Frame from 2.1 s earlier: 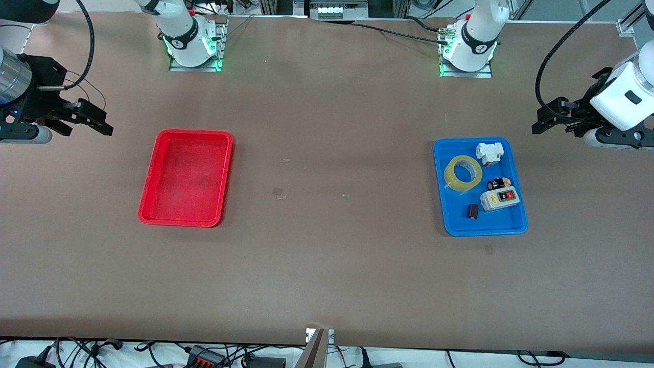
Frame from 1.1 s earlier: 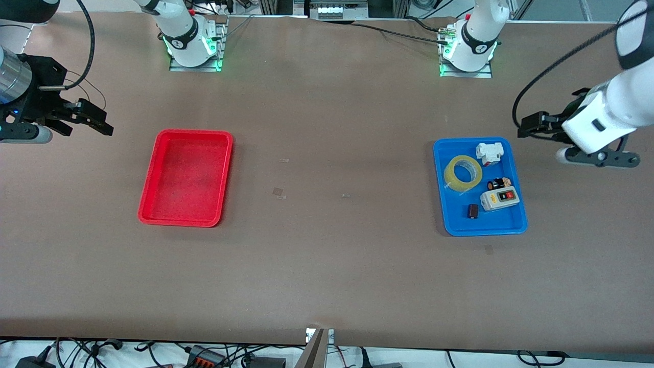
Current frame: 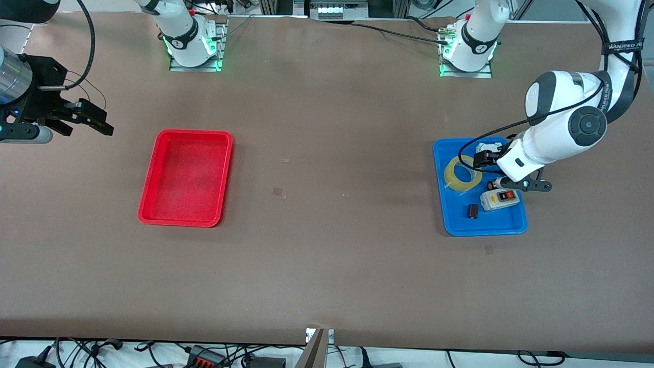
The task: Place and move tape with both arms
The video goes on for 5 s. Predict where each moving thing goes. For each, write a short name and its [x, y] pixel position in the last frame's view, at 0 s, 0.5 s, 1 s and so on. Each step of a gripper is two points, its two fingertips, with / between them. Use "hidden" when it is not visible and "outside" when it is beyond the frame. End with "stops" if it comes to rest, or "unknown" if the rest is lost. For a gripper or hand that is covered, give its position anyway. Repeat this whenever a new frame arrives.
yellow tape roll: [463, 173] [463, 173] [463, 173] [461, 174] [460, 172] [460, 167] [414, 160] [368, 152] [327, 148] [300, 153] [295, 166]
robot's left gripper: [476, 166]/[505, 168] [468, 167]/[496, 169] [461, 166]/[487, 169] [456, 168]/[481, 170] [460, 170]/[475, 171] [470, 171]/[476, 171] [457, 165]/[465, 166] [382, 147]/[389, 148] [334, 147]/[341, 147] [309, 150]/[316, 150] [304, 164]/[311, 162]

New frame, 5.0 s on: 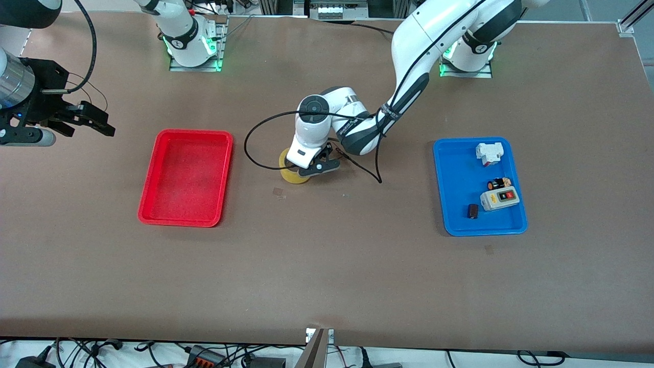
yellow tape roll: [295, 166] [295, 170] [297, 174] [297, 174] [297, 174] [297, 174] [297, 174] [298, 174] [294, 175] [274, 178] [235, 172]
robot's left gripper: [304, 163]/[311, 161] [296, 170]/[314, 165] [320, 180]/[347, 169] [378, 185]/[408, 172] [462, 186]/[497, 175] [535, 173]/[573, 167] [546, 143]/[586, 141] [547, 129]/[589, 128] stops
robot's right gripper: [68, 130]/[107, 131] [71, 130]/[110, 130] [105, 134]/[145, 132] [174, 156]/[209, 154] [238, 165]/[269, 163] [260, 168]/[287, 165] [271, 171]/[297, 169] [274, 175]/[297, 173] [284, 177]/[290, 177] [265, 179]/[271, 179] [216, 174]/[223, 174]

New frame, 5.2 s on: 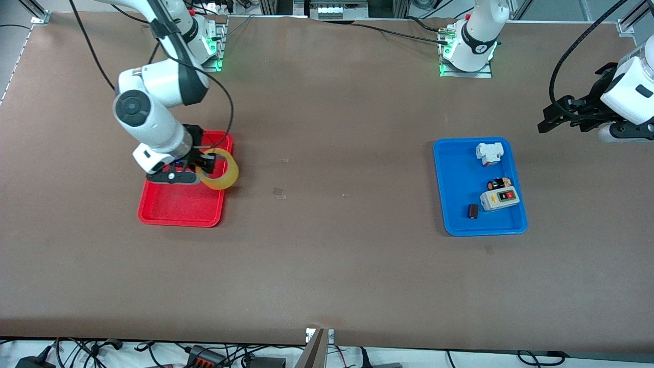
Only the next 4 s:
yellow tape roll: [217, 169] [186, 165] [184, 168] [188, 171] stops
robot's right gripper: [201, 170]/[207, 170] [169, 165]/[175, 165] [170, 171]/[176, 170] [172, 172]/[180, 172] [151, 174]/[177, 174] [109, 170]/[142, 169] [68, 150]/[106, 150] [56, 124]/[98, 124] [59, 121]/[100, 121]

